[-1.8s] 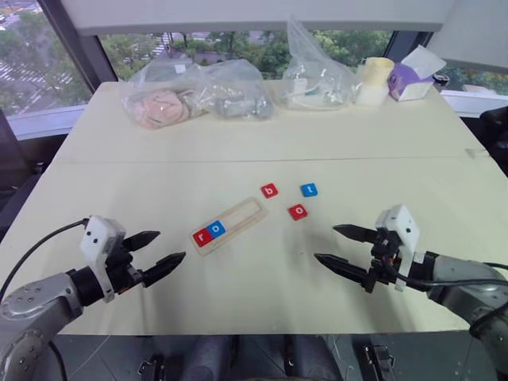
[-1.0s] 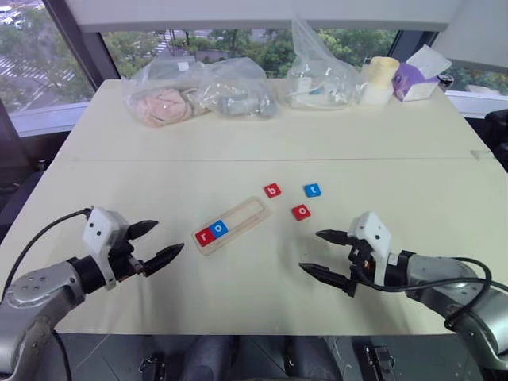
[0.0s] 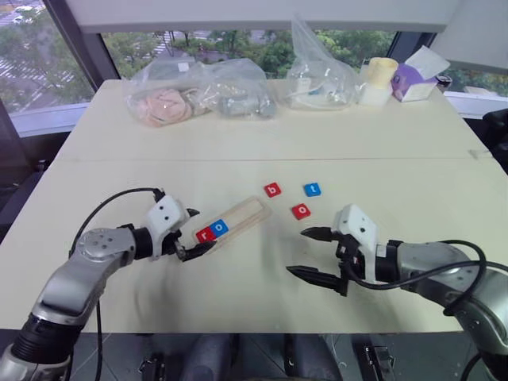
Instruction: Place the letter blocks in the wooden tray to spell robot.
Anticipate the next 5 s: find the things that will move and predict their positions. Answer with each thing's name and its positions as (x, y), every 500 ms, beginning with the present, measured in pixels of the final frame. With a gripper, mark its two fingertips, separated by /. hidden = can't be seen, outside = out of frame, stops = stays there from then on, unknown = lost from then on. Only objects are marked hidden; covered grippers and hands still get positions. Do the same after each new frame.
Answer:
wooden tray: (231, 226) (234, 225) (236, 229) (245, 232) stops
red letter r block: (206, 236) (208, 234) (209, 232) (217, 232) (218, 233) (216, 233) stops
blue letter o block: (219, 228) (221, 227) (224, 229) (232, 230) stops
red letter b block: (272, 190) (275, 190) (272, 190) (272, 190) (267, 189) (264, 189) (262, 189) (281, 205) (306, 227) (316, 238) (316, 239)
red letter o block: (301, 212) (302, 212) (301, 211) (301, 211) (295, 210) (293, 209) stops
blue letter t block: (312, 190) (314, 190) (312, 190) (312, 190) (306, 188) (303, 187) stops
left gripper: (200, 212)/(217, 242) (207, 221)/(221, 248) (210, 220)/(217, 249) (220, 218)/(222, 250) (217, 218)/(218, 251) (200, 201)/(214, 227) (183, 183)/(209, 204) (205, 189)/(227, 216) (229, 202)/(246, 233) (237, 207)/(250, 240) (229, 219)/(238, 257)
right gripper: (300, 233)/(286, 268) (294, 221)/(279, 256) (313, 225)/(295, 254) (316, 221)/(296, 248) (313, 197)/(288, 220) (289, 188)/(272, 206) (266, 179)/(256, 193) (285, 196)/(275, 209) (310, 218)/(300, 229) (327, 206)/(303, 217) (326, 210)/(310, 234)

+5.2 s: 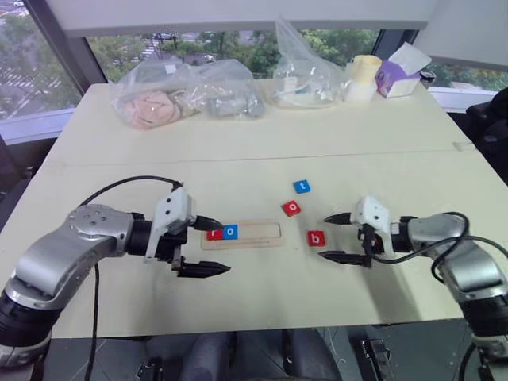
red letter b block: (316, 239) (317, 238) (269, 229) (244, 230) stops
red letter o block: (291, 209) (293, 209) hidden hidden hidden hidden (291, 207) (290, 206) (306, 216) (311, 231) (312, 235)
left gripper: (224, 226)/(232, 268) (221, 226)/(232, 265) (197, 224)/(207, 259) (187, 221)/(199, 255) (189, 217)/(202, 251) (198, 214)/(211, 246) (220, 195)/(233, 229) (225, 196)/(241, 228) (237, 208)/(252, 242) (249, 212)/(260, 248) (245, 217)/(255, 254)
right gripper: (323, 221)/(317, 253) (317, 231)/(315, 247) (269, 221)/(268, 237) (245, 221)/(244, 239) (241, 210)/(240, 242) (249, 191)/(245, 224) (299, 183)/(271, 202) (292, 195)/(282, 207) (309, 204)/(298, 215) (317, 217)/(298, 228) (320, 218)/(296, 234)

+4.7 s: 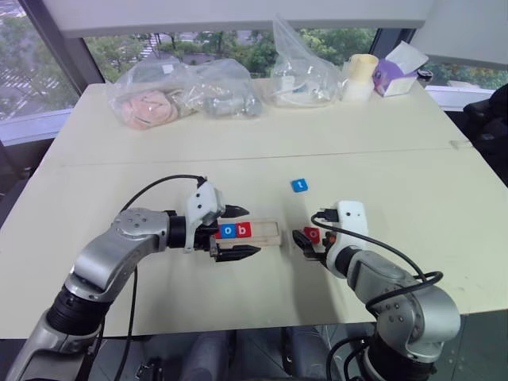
red letter o block: (311, 235) (312, 235) (313, 235) (313, 235) (281, 231) (262, 228) (262, 227) (261, 230) stops
left gripper: (250, 213)/(261, 249) (241, 220)/(251, 258) (232, 226)/(241, 266) (221, 231)/(231, 271) (212, 225)/(221, 264) (207, 221)/(216, 258) (208, 219)/(217, 255) (208, 217)/(218, 253) (214, 198)/(229, 231) (223, 183)/(240, 214) (230, 186)/(247, 215)
right gripper: (322, 216)/(293, 231) (319, 220)/(299, 236) (315, 224)/(305, 241) (312, 227)/(310, 244) (281, 224)/(279, 241) (260, 218)/(259, 239) (263, 196)/(257, 223) (264, 187)/(257, 217) (295, 173)/(278, 194) (310, 167)/(292, 181) (307, 178)/(297, 191)

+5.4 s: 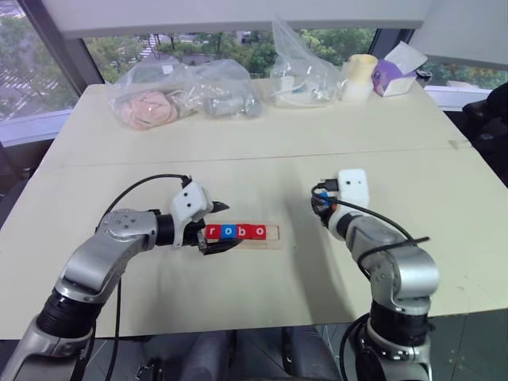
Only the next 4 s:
blue letter t block: (321, 198) (314, 231) (315, 237) (314, 236) (313, 236) (287, 220) (281, 228) (274, 233) (272, 233)
left gripper: (230, 207)/(243, 240) (233, 208)/(246, 240) (228, 209)/(240, 243) (221, 221)/(224, 261) (212, 225)/(219, 265) (208, 221)/(216, 260) (214, 219)/(222, 256) (214, 217)/(224, 253) (214, 216)/(225, 252)
right gripper: (324, 190)/(313, 203) (318, 220)/(306, 230) (333, 192)/(303, 209) (321, 218)/(319, 254) (313, 228)/(314, 244) (287, 211)/(287, 229) (282, 219)/(281, 236) (274, 225)/(272, 241) (270, 214)/(268, 250)

